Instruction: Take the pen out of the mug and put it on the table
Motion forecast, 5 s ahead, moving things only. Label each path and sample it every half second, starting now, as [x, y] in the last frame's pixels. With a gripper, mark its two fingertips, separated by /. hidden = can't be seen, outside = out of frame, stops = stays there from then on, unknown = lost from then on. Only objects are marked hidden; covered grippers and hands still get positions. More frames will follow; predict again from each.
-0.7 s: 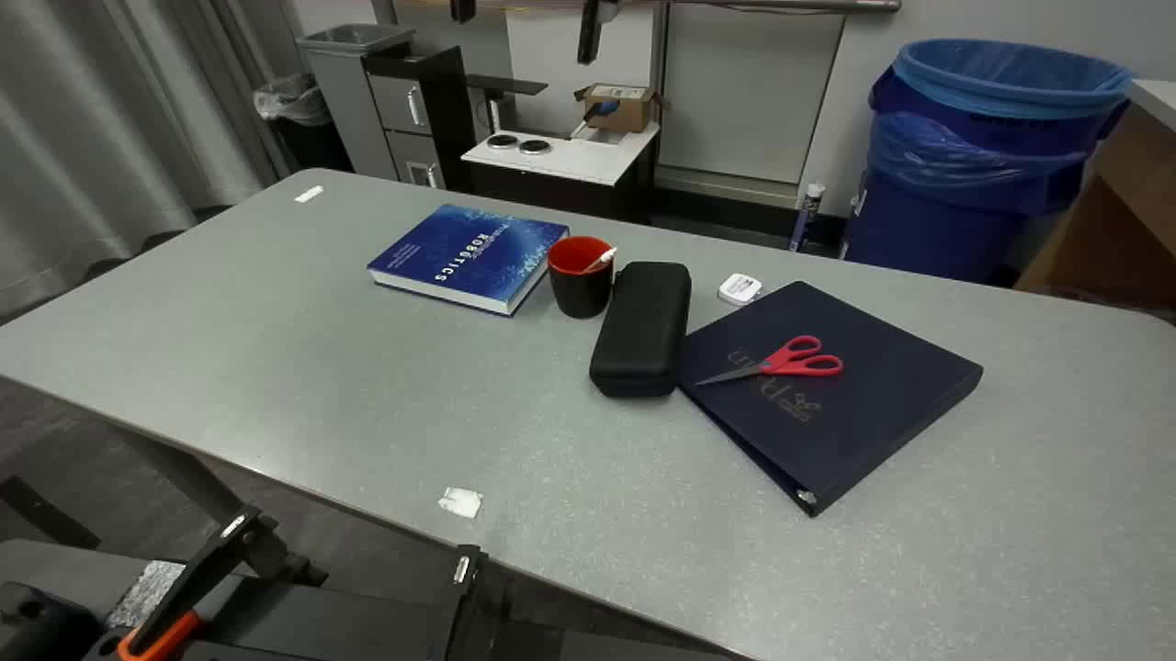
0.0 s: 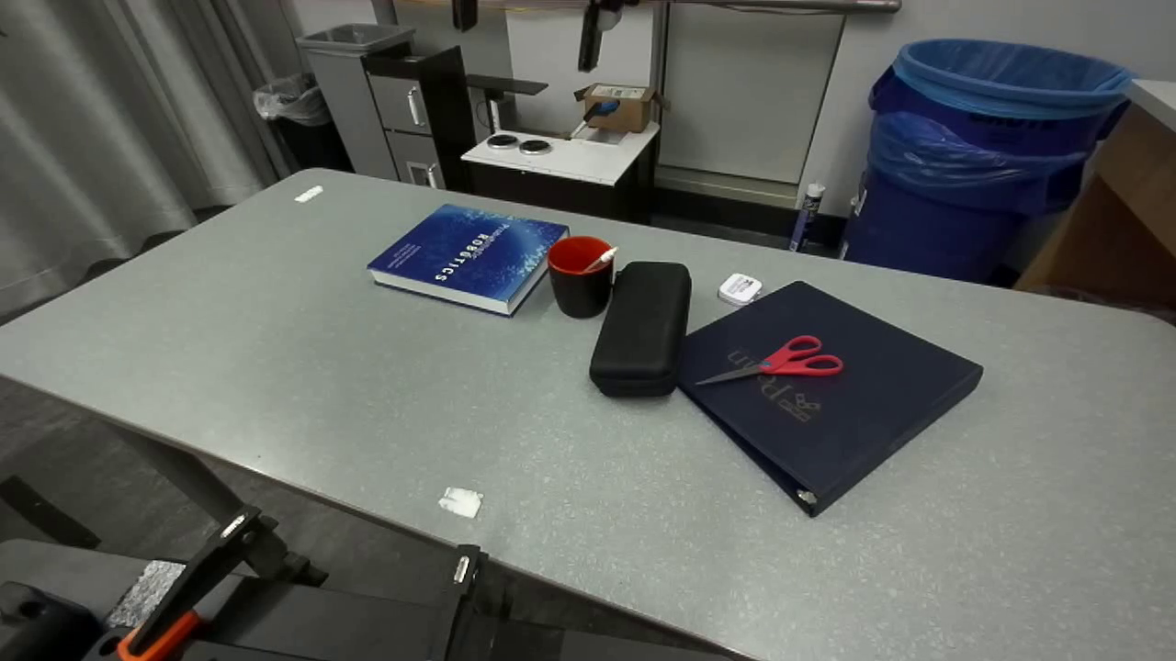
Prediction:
white pen: [590, 268] [590, 268] [590, 268] [590, 268] [590, 268] [590, 268] [590, 268] [581, 252] [571, 234] [555, 223] [514, 324]
black two-finger gripper: [465, 28]/[586, 70] [533, 113]/[636, 150] [601, 198]/[686, 230] [584, 220]/[655, 256] [582, 225]/[646, 265] [583, 233]/[635, 269] [584, 241]/[624, 271] [581, 222]/[611, 244] [577, 199]/[597, 213] [567, 183]/[578, 188] [524, 278]/[537, 282]

